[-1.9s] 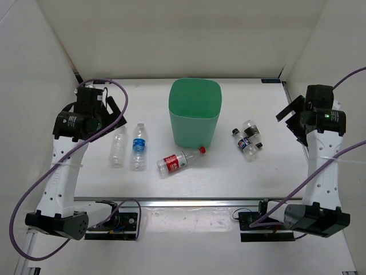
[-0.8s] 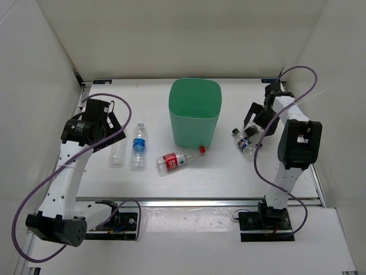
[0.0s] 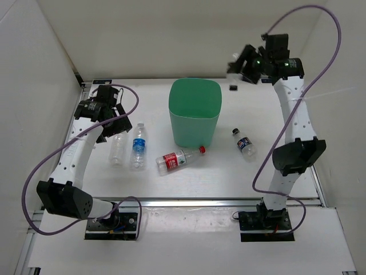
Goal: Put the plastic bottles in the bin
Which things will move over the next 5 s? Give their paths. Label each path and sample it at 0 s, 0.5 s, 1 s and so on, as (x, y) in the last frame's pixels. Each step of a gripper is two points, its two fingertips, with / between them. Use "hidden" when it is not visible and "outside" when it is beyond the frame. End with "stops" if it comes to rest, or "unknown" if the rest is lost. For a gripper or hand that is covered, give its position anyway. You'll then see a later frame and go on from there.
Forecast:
small bottle with black label: (234, 72) (197, 113) (196, 121) (197, 120) (194, 115) (194, 115) (194, 116) (193, 119) stops
small Pepsi bottle with dark blue label: (244, 144) (244, 144) (244, 144) (235, 149) (232, 151) (243, 90) (197, 99) (198, 120) stops
water bottle with light blue label: (139, 147) (139, 147) (139, 147) (139, 147) (139, 147) (139, 147) (139, 147) (139, 147) (139, 133) (136, 72) (191, 76)
robot's left gripper: (106, 140)/(126, 131) (106, 138)/(126, 128) (103, 142)/(122, 131) (103, 145)/(122, 135) (104, 146)/(123, 135) (105, 146)/(123, 135) (110, 146)/(127, 135) (125, 143)/(142, 136) (134, 151)/(147, 148) (134, 70)/(146, 63) (187, 77)/(204, 74)
robot's right gripper: (229, 71)/(240, 78) (209, 77)/(224, 87) (236, 114)/(251, 124) (235, 138)/(246, 143) (236, 140)/(242, 143) (252, 70)/(258, 74) (204, 69)/(219, 75) (222, 64)/(241, 71) (215, 77)/(231, 83) (217, 79)/(233, 86) (216, 83)/(231, 91)

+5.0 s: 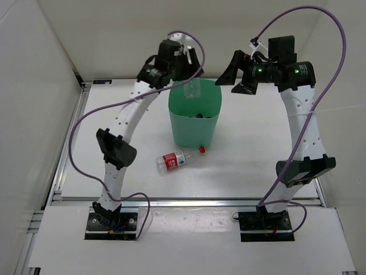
water bottle with light blue label: (191, 74) (199, 106) (202, 117) stops
clear unlabelled bottle: hidden (118, 146) (118, 146) (119, 142) (133, 102) (188, 68) (199, 101) (200, 103) (200, 103) (199, 103) (195, 106)
bottle with red label and cap: (179, 159) (179, 159) (179, 159) (179, 159) (179, 159) (179, 159) (179, 159) (179, 159) (178, 159) (173, 156) (168, 153)
robot's left gripper: (186, 73)/(202, 70) (126, 71)/(148, 65) (112, 138)/(130, 133) (110, 150)/(126, 145) (128, 97)/(139, 93) (184, 70)/(196, 68) (132, 61)/(153, 53) (108, 143)/(127, 132) (102, 162)/(119, 147) (105, 161)/(123, 148) (104, 161)/(123, 148)
robot's right gripper: (216, 83)/(231, 90) (216, 86)/(231, 93) (212, 88)/(227, 95) (212, 89)/(226, 96) (211, 92)/(226, 98) (209, 91)/(223, 98) (216, 83)/(232, 88) (159, 161)/(172, 146) (165, 172)/(172, 153) (166, 165)/(170, 146) (161, 164)/(167, 146)

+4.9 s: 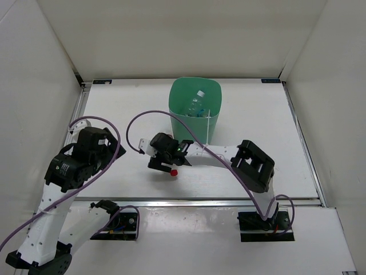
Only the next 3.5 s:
clear unlabelled bottle: (196, 105) (192, 109) stops
bottle with red label and cap: (169, 154) (164, 151) (155, 151) (153, 155) (175, 117) (194, 82) (190, 101) (192, 107)
robot's left gripper: (104, 161)/(123, 148) (104, 161)/(123, 148) (104, 162)/(122, 149) (102, 163)/(120, 149) (99, 166)/(116, 151) (102, 164)/(118, 149) (105, 160)/(122, 145) (97, 157)/(112, 140)
robot's right gripper: (164, 165)/(169, 146) (159, 160)/(167, 143) (164, 167)/(174, 153) (168, 170)/(172, 164) (151, 127)/(158, 120) (203, 105)/(213, 101) (207, 105)/(229, 101) (242, 83)/(264, 88)

